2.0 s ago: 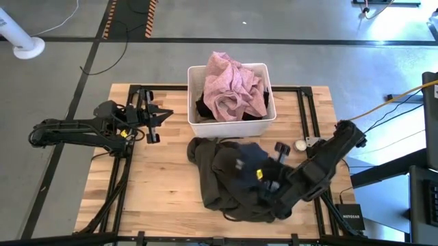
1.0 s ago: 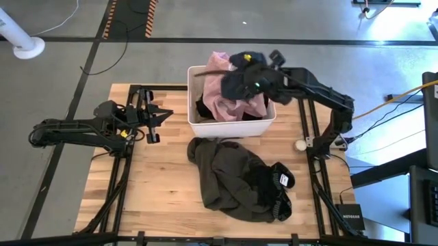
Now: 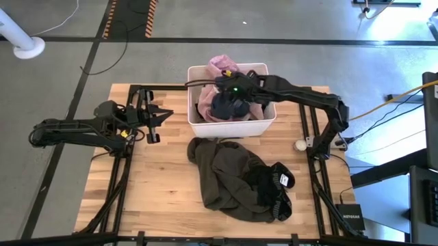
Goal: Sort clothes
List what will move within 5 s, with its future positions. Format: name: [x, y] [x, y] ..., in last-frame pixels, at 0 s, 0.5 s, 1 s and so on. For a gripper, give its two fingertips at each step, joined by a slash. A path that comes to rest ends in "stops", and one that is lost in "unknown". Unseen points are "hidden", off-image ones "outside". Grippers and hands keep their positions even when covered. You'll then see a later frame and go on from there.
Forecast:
black garment with white label: [273, 189] [273, 189] [273, 189] [273, 189] [273, 187] [272, 186] [266, 178] [249, 161] [242, 119] [244, 87] [250, 96]
robot's right gripper: [230, 95]/[235, 88] [238, 128]/[243, 118] [262, 180]/[267, 170] [273, 188]/[278, 180] [269, 186]/[273, 178] [271, 183]/[271, 182] [264, 177]/[265, 176] [246, 163]/[246, 162] [242, 119]/[242, 118] [252, 68]/[253, 67] [250, 89]/[251, 88]

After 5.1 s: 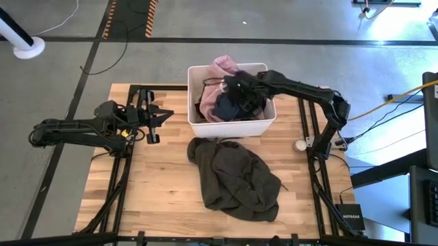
dark olive hoodie: [235, 180] [235, 180] [235, 180] [235, 180] [235, 180] [235, 180] [236, 179] [237, 178] [235, 158] [236, 144] [237, 140]
robot's right gripper: [252, 94]/[254, 92] [252, 90]/[259, 84] [241, 131]/[246, 120] [230, 177]/[233, 166] [217, 175]/[219, 164] [218, 171]/[221, 161] [221, 168]/[221, 166] [223, 160]/[223, 158] [234, 119]/[234, 116] [262, 24]/[264, 22] [225, 65]/[229, 60]

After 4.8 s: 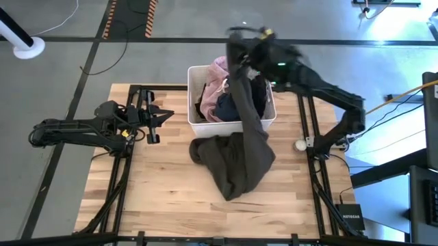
dark olive hoodie: [238, 137] [237, 143] [237, 143] [237, 143] [237, 143] [236, 144] [233, 145] [242, 119] [252, 94] [261, 68] [232, 79]
robot's right gripper: [235, 41]/[239, 38] [228, 75]/[234, 67] [240, 120]/[245, 110] [263, 164]/[268, 155] [260, 154]/[266, 146] [249, 156]/[254, 149] [247, 157]/[248, 156] [231, 162]/[231, 161] [225, 119]/[225, 118] outside [217, 19]/[218, 18]

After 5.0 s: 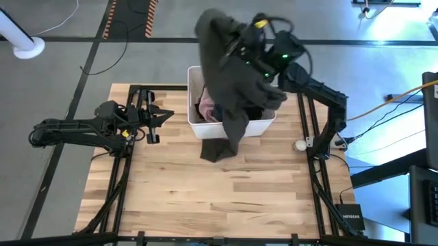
dark olive hoodie: [232, 79] [230, 98] [229, 105] [228, 105] [228, 105] [228, 105] [228, 104] [226, 101] [224, 98] stops
robot's right gripper: [217, 19]/[218, 18] [212, 66]/[213, 65] [215, 83]/[219, 74] [235, 120]/[239, 109] [250, 154]/[254, 146] [242, 155]/[245, 148] [224, 146]/[227, 139] [206, 121]/[211, 112] [222, 81]/[229, 75] [229, 104]/[234, 98] [239, 101]/[244, 93]

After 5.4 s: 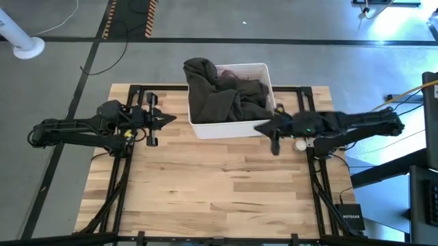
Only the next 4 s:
robot's left gripper: [176, 117]/[176, 117] [177, 123]/[177, 123] [178, 129]/[178, 129] [178, 127]/[178, 127] [174, 131]/[174, 132] [170, 137]/[170, 137] stops
robot's right gripper: [253, 128]/[253, 126] [264, 147]/[264, 146] [268, 150]/[267, 149] stops

